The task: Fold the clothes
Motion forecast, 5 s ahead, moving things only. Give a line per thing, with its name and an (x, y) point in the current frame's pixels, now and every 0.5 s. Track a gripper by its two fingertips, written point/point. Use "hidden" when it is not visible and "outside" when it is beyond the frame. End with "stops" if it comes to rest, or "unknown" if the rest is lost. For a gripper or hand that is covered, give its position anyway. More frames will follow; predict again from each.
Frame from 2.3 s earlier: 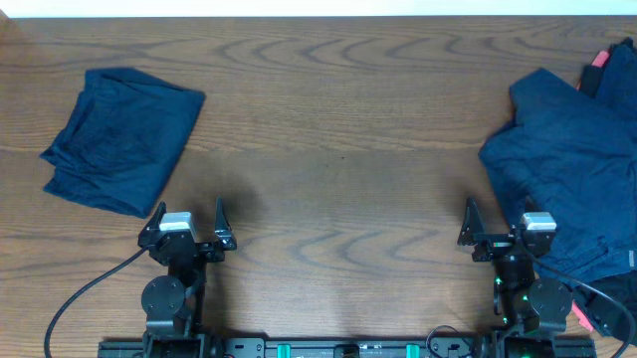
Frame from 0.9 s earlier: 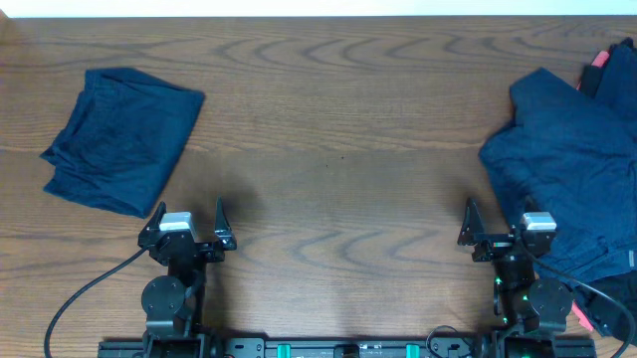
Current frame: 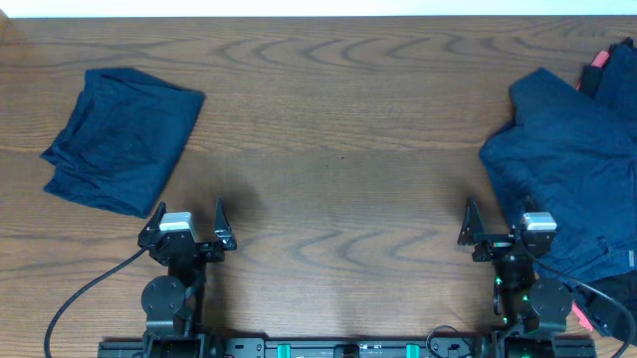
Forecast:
navy blue shorts: (575, 174) (575, 174) (575, 174) (575, 174) (575, 174) (575, 174) (577, 173) (547, 159) (451, 136) (410, 127) (408, 127)
robot's left gripper: (166, 205)/(218, 200) (171, 205)/(222, 201) (164, 195)/(217, 187) (170, 195)/(222, 186) (171, 195)/(222, 186) (171, 195)/(222, 186) (171, 195)/(222, 186) (171, 195)/(222, 186) (171, 195)/(223, 186) (174, 196)/(224, 184) (226, 194)/(266, 181)
robot's right gripper: (470, 198)/(524, 197) (473, 195)/(527, 193) (490, 167)/(549, 168) (471, 142)/(523, 140) (477, 165)/(514, 163) (490, 165)/(508, 164) (507, 158)/(507, 158) (433, 111)/(433, 111) (321, 89)/(339, 83) (370, 106)/(418, 100) (463, 128)/(515, 139)

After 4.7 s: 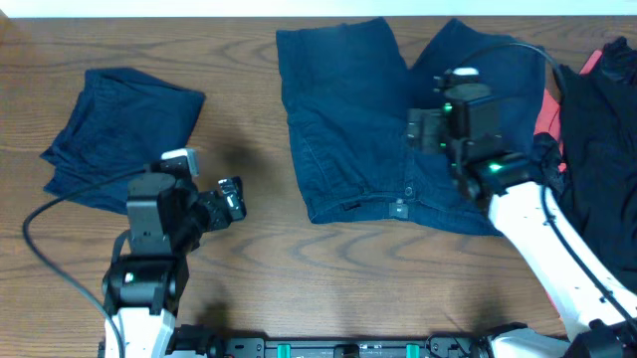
navy blue shorts: (408, 127) (408, 127) (401, 131) (395, 136) (333, 149) (293, 157) (291, 157) (289, 156) (300, 158) (330, 163) (342, 165)
robot's left gripper: (192, 190)/(239, 180) (251, 202)/(288, 187) (294, 214)/(319, 198) (307, 214)/(308, 214) (208, 156)/(210, 155) (196, 222)/(231, 191) (219, 265)/(260, 239) (220, 267)/(261, 240) (222, 262)/(262, 236) (246, 259)/(286, 237) (270, 231)/(272, 230)
robot's right gripper: (416, 114)/(467, 113) (468, 130)/(519, 142) (469, 133)/(521, 145) (469, 137)/(521, 149) (479, 137)/(530, 151) (477, 146)/(528, 160) (439, 176)/(482, 189) (440, 174)/(450, 180) (482, 165)/(482, 165) (521, 182)/(521, 182) (521, 184)/(521, 184)

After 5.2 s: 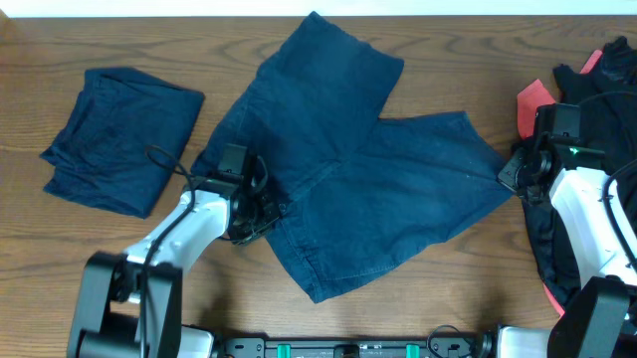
navy blue shorts: (342, 165) (357, 147) (360, 143) (360, 143) (360, 143) (360, 143) (360, 143) (359, 143) (346, 146) (346, 172) (360, 170)
robot's left gripper: (272, 225)/(272, 224) (281, 177)/(281, 176) (254, 191)/(263, 186) (254, 239)/(282, 219) (286, 268)/(311, 243) (293, 268)/(315, 242) (291, 264)/(311, 238) (302, 258)/(305, 255) (287, 258)/(288, 258) (271, 269)/(271, 269) (253, 253)/(254, 252)
robot's right gripper: (521, 185)/(521, 185) (518, 187)/(518, 187) (514, 185)/(514, 185) (514, 183)/(514, 183) (514, 183)/(514, 183) (514, 183)/(514, 183) (514, 184)/(514, 184) (514, 184)/(514, 184) (515, 183)/(515, 183) (541, 177)/(541, 177) (541, 131)/(541, 131)

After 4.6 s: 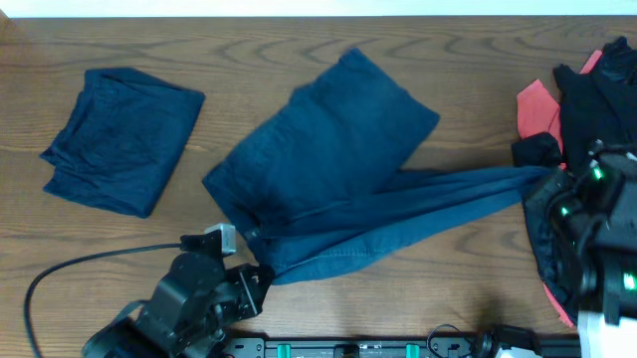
navy blue shorts: (346, 178) (363, 168) (348, 163) (340, 162) (333, 158) (327, 154) (327, 152) (325, 155) (323, 157) (321, 156) (329, 159)
robot's left gripper: (269, 274)/(270, 274) (248, 242)/(249, 241) (237, 200)/(238, 199) (225, 182)/(226, 181) (223, 187)/(223, 186) (213, 188)/(216, 183) (207, 189)/(216, 177) (174, 175)/(184, 159) (214, 169)/(224, 164) (215, 169)/(227, 164) (208, 178)/(220, 172)
robot's right gripper: (548, 177)/(548, 177) (527, 112)/(527, 112) (449, 62)/(449, 62) (423, 64)/(423, 64) (405, 60)/(405, 60) (400, 50)/(400, 50) (378, 24)/(413, 21) (391, 78)/(432, 79) (431, 123)/(468, 134) (404, 135)/(433, 146) (415, 143)/(415, 143)

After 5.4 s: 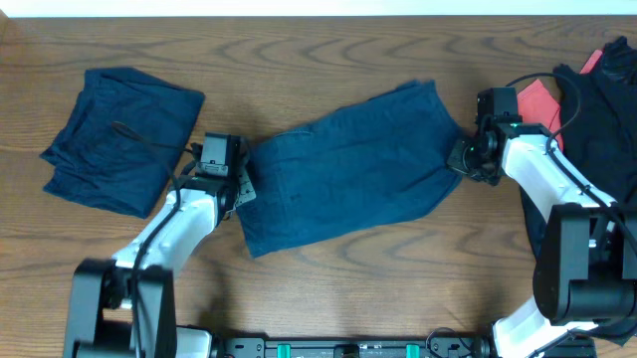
navy blue shorts: (351, 170) (353, 170) (353, 173) (353, 176) (350, 180) (335, 185) (323, 195) (336, 191) (349, 187) (353, 189) (356, 191)
robot's left gripper: (223, 194)/(243, 186) (233, 217)/(262, 198) (231, 220)/(258, 196) (248, 212)/(256, 204) (250, 228)/(251, 228) (255, 181)/(255, 180) (270, 142)/(270, 141) (273, 157)/(273, 156) (307, 146)/(308, 145) (348, 158)/(349, 158) (396, 174)/(397, 174)
robot's right gripper: (458, 166)/(462, 168) (461, 161)/(481, 170) (478, 131)/(503, 142) (473, 133)/(491, 140) (430, 151)/(430, 151) (330, 182)/(330, 182) (269, 212)/(269, 212) (333, 185)/(333, 185) (393, 201)/(393, 201) stops

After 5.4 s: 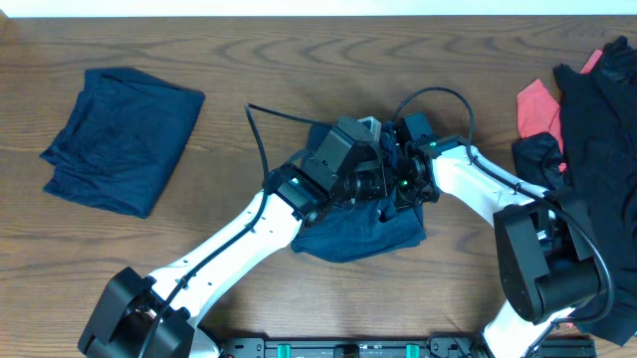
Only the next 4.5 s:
navy blue shorts: (359, 192) (359, 192) (359, 192) (359, 192) (359, 192) (359, 189) (359, 180) stops
robot's left gripper: (393, 178)/(399, 177) (353, 172)/(364, 170) (333, 162)/(344, 159) (316, 165)/(327, 162) (302, 135)/(315, 133) (289, 188)/(300, 187) (301, 214)/(308, 212) (271, 131)/(313, 132) (290, 137)/(327, 144) (319, 159)/(333, 161)
robot's right gripper: (393, 203)/(393, 203) (393, 204)/(393, 204) (415, 210)/(415, 210) (431, 159)/(431, 159) (386, 222)/(386, 222) (390, 208)/(390, 208) (405, 162)/(410, 162) (410, 141)/(432, 139) (415, 150)/(439, 149) (416, 151)/(439, 150)

